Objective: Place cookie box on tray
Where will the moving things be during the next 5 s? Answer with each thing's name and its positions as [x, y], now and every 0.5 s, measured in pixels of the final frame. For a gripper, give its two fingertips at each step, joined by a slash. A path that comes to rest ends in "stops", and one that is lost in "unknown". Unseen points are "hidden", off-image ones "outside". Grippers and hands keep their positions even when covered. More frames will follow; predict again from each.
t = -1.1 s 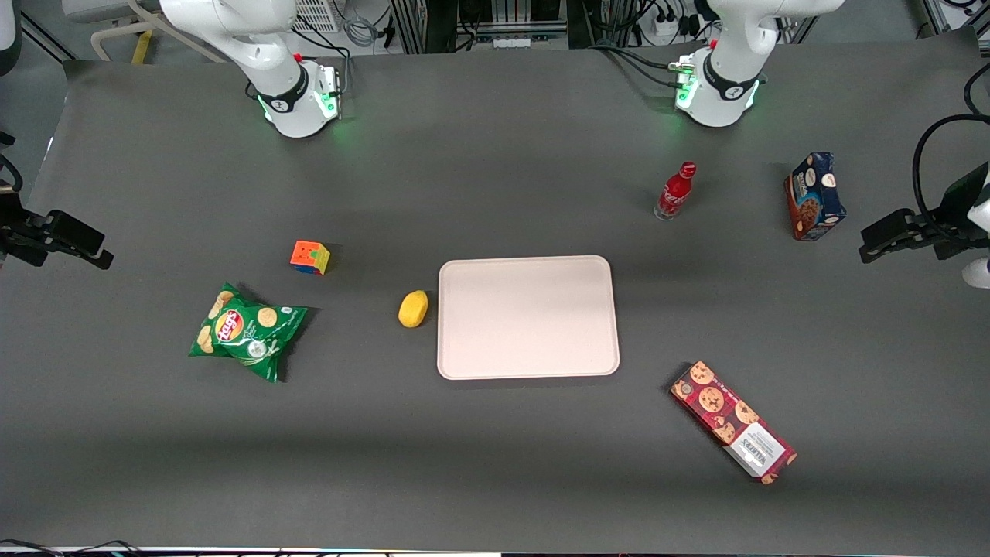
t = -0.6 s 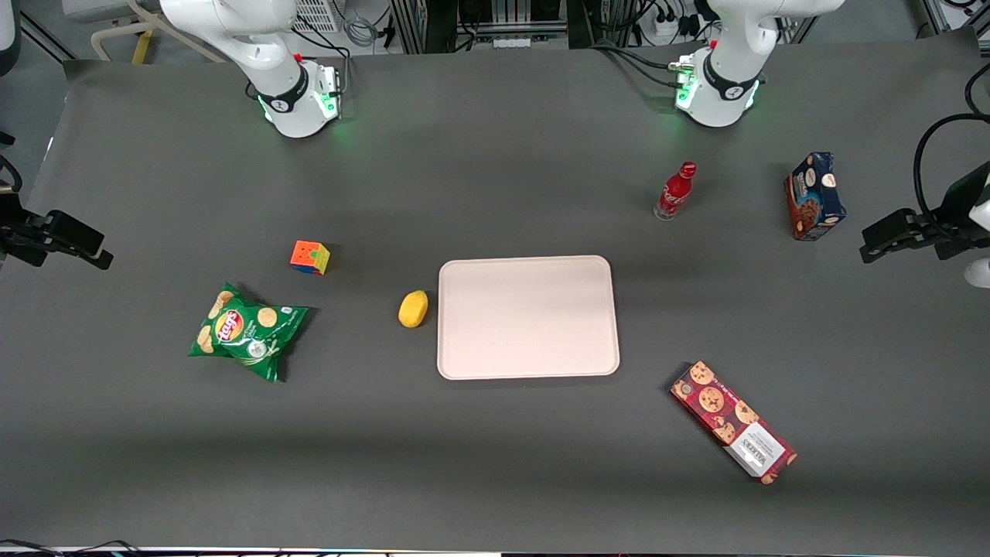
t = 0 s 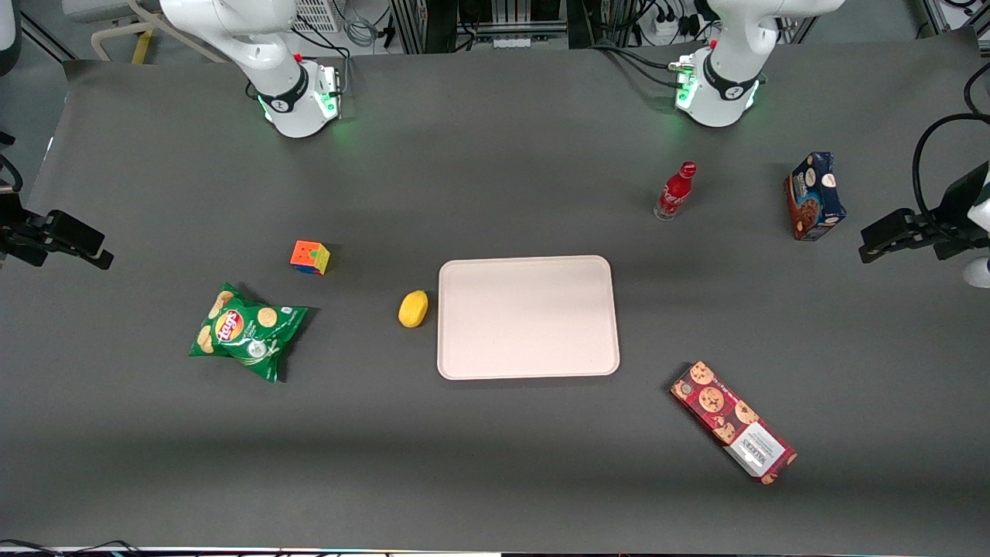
blue cookie box: [815, 197] [815, 197] [815, 197] [815, 197] [815, 197] [815, 197] [815, 197] [816, 197] [838, 198] [878, 197] [819, 200]
right gripper: [862, 257]/[863, 237] [859, 255]/[860, 235] [859, 249]/[860, 229] [928, 162]/[934, 142] [903, 195]/[908, 181] [837, 201]/[838, 190] [818, 193]/[821, 182] [814, 193]/[816, 182] [838, 196]/[840, 184] [877, 192]/[880, 177] [816, 194]/[818, 177]

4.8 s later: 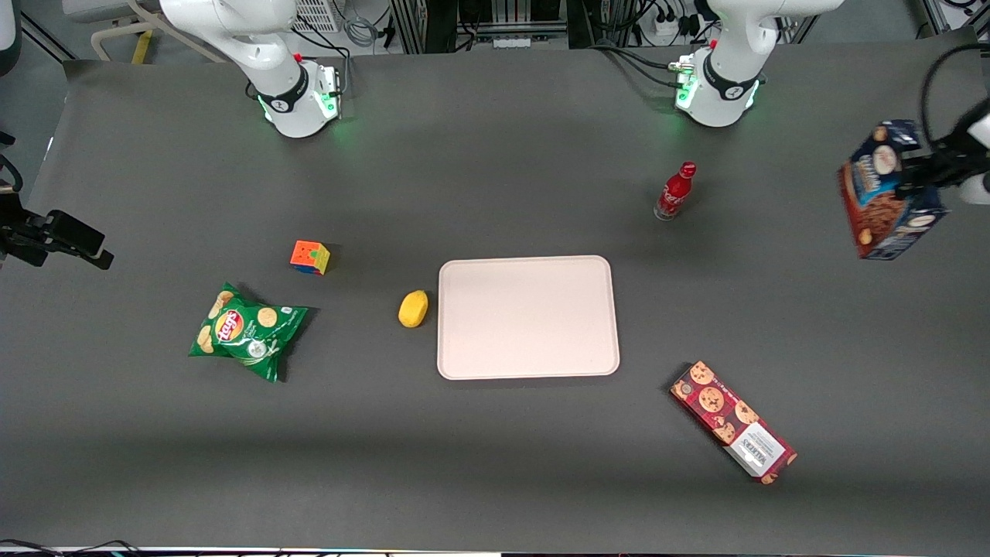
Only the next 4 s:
blue cookie box: [893, 190] [724, 222] [629, 281] [600, 317] stops
right gripper: [893, 186]/[896, 167] [717, 219]/[718, 204] [620, 292]/[620, 280] [587, 323]/[588, 312] [589, 326]/[590, 313] [616, 322]/[617, 309] [824, 221]/[826, 201] [865, 201]/[867, 181] [873, 195]/[875, 171]

